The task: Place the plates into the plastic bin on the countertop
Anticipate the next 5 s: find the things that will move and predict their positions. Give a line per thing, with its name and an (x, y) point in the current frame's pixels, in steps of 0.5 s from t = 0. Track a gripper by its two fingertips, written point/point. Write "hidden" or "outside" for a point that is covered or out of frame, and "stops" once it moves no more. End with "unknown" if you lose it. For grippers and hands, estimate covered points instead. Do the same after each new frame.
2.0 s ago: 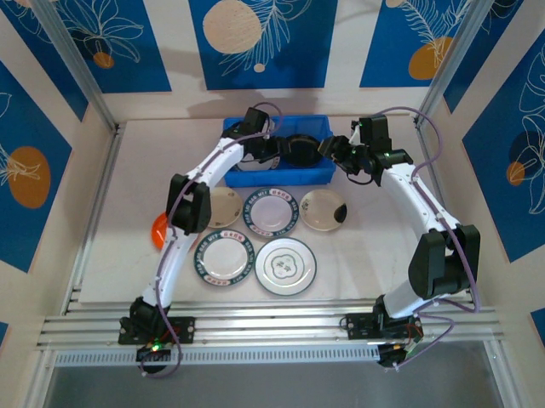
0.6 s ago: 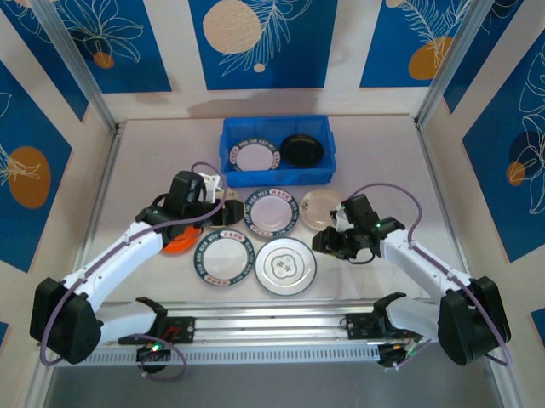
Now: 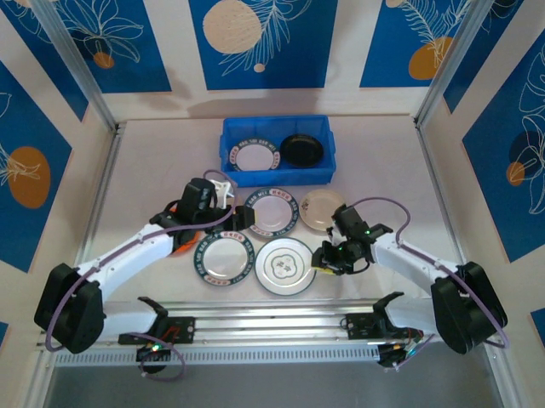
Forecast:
white plate with central emblem: (285, 266) (285, 266) (284, 266) (278, 265) (285, 265) (286, 238) (286, 218) (286, 193) (281, 160) (270, 138) (260, 146)
robot's left gripper: (243, 218)/(256, 217) (245, 219)/(257, 218) (245, 221)/(258, 219) (246, 221)/(258, 219) (247, 221)/(259, 220) (258, 216)/(268, 215) (264, 206)/(265, 206) (259, 201)/(262, 199) (218, 186)/(232, 179) (214, 188)/(229, 182) (214, 189)/(229, 184)
robot's right gripper: (314, 266)/(322, 269) (311, 267)/(318, 269) (310, 269)/(315, 272) (307, 268)/(308, 269) (314, 268)/(314, 268) (316, 238)/(317, 238) (313, 222)/(314, 222) (308, 203)/(309, 203) (304, 149)/(305, 149) (290, 138)/(291, 139) (277, 142)/(277, 143)

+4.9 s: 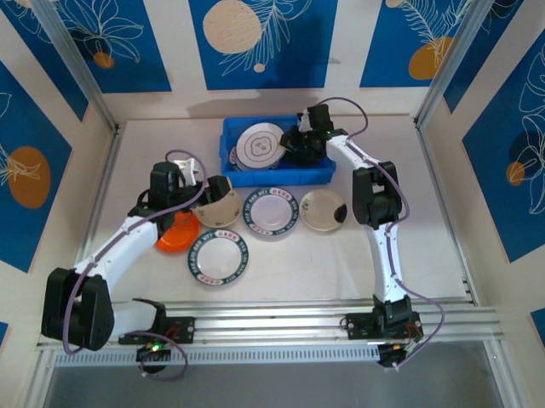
white plate with central emblem: (261, 145) (254, 149) (256, 150) (255, 152) stops
robot's left gripper: (213, 189)/(229, 183) (213, 191)/(229, 185) (213, 190)/(229, 185) (215, 191)/(230, 186) (215, 191)/(230, 186) (215, 190)/(230, 185) (206, 192)/(223, 186) (168, 222)/(183, 210) (167, 250)/(172, 236) (170, 259)/(175, 245) (170, 256)/(174, 244)
robot's right gripper: (280, 144)/(281, 144) (272, 147)/(273, 147) (269, 142)/(278, 146) (267, 149)/(279, 151) (268, 151)/(281, 152) (269, 145)/(283, 145) (270, 138)/(285, 137) (268, 163)/(283, 162) stops

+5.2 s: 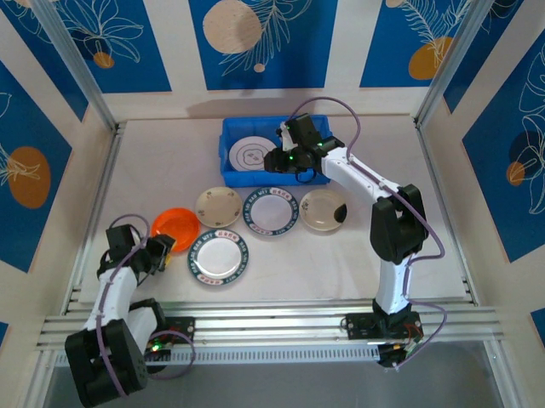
orange plate: (175, 230) (175, 230) (175, 227) (170, 210) (163, 189) (197, 176) (227, 171) (232, 170) (236, 162) (252, 145) (282, 141)
robot's left gripper: (170, 255)/(174, 243) (169, 253)/(173, 243) (169, 250)/(171, 243) (165, 242)/(165, 241) (149, 224)/(150, 223) (183, 191)/(183, 191) (211, 185)/(211, 184) (213, 181)/(214, 180) (214, 180)/(214, 180) (233, 153)/(234, 152) (270, 148)/(271, 148)
robot's right gripper: (269, 166)/(280, 166) (271, 167)/(281, 167) (272, 167)/(281, 167) (271, 168)/(280, 169) (263, 167)/(272, 168) (243, 162)/(253, 162) (246, 164)/(252, 164) (251, 166)/(252, 166) (250, 166)/(255, 167) (301, 139)/(317, 146) (316, 144)/(331, 153)

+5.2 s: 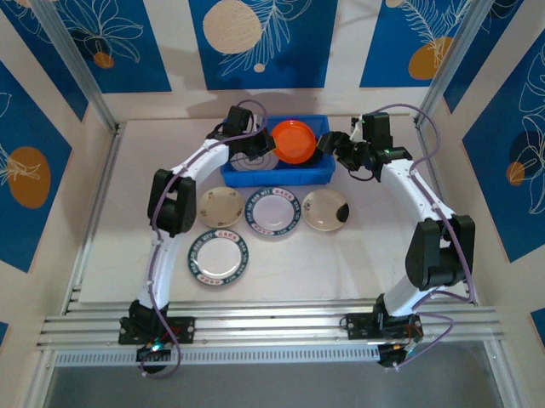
orange plate: (293, 142) (299, 146) (301, 149) stops
robot's left gripper: (276, 148)/(276, 148) (283, 153)/(283, 153) (284, 156)/(290, 152) (281, 157)/(288, 152) (279, 145)/(287, 140) (282, 145)/(289, 142) (285, 153)/(291, 149) (285, 138)/(293, 135) (276, 153)/(293, 151) (264, 192)/(281, 191) (271, 194)/(285, 192)
robot's right gripper: (321, 145)/(335, 155) (326, 149)/(340, 159) (328, 148)/(342, 158) (326, 155)/(340, 165) (326, 164)/(340, 174) (331, 169)/(345, 178) (332, 170)/(345, 180) (344, 192)/(355, 201) (345, 212)/(355, 221) (346, 219)/(353, 226) (342, 221)/(348, 226)

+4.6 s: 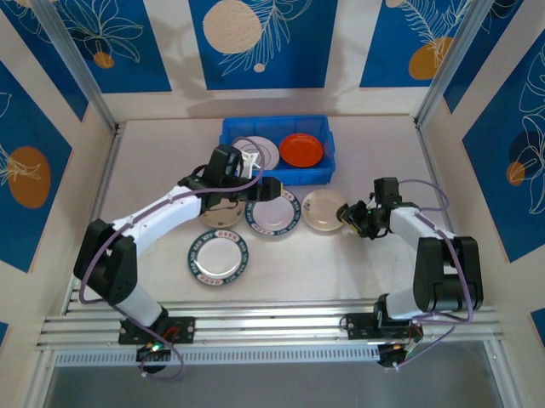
cream plate with dark patch: (325, 210) (325, 210) (324, 207) (322, 204) (320, 201) (302, 196) (299, 192) (299, 184) (302, 155) (302, 144) (301, 143)
robot's left gripper: (266, 192)/(282, 191) (271, 194)/(285, 192) (273, 196)/(287, 194) (273, 197)/(286, 195) (274, 195)/(286, 194) (278, 193)/(285, 192) (279, 193)/(281, 192) (280, 184)/(281, 183) (281, 149)/(282, 149) stops
robot's right gripper: (345, 220)/(352, 227) (341, 220)/(347, 225) (341, 221)/(343, 223) (341, 218)/(341, 218) (341, 211)/(341, 211) (322, 203)/(323, 203) (321, 201)/(322, 201) (322, 184)/(333, 192) (343, 166)/(355, 175) stops

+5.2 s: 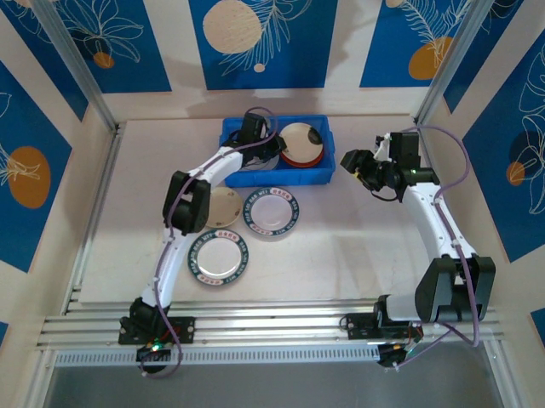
robot's left gripper: (284, 147)/(285, 146) (283, 145)/(287, 142) (278, 150)/(285, 146) (273, 147)/(280, 144) (277, 146)/(280, 144) (279, 149)/(282, 148) (281, 120)/(286, 119) (263, 137)/(280, 136) (224, 183)/(248, 184) (201, 217)/(224, 214) (222, 219)/(240, 213)
robot's right gripper: (343, 163)/(354, 173) (343, 164)/(354, 174) (342, 164)/(353, 174) (342, 163)/(353, 173) (341, 164)/(352, 173) (340, 164)/(351, 173) (333, 165)/(344, 174) (314, 174)/(326, 180) (293, 202)/(305, 205) (294, 220)/(304, 223) (294, 223)/(302, 226)

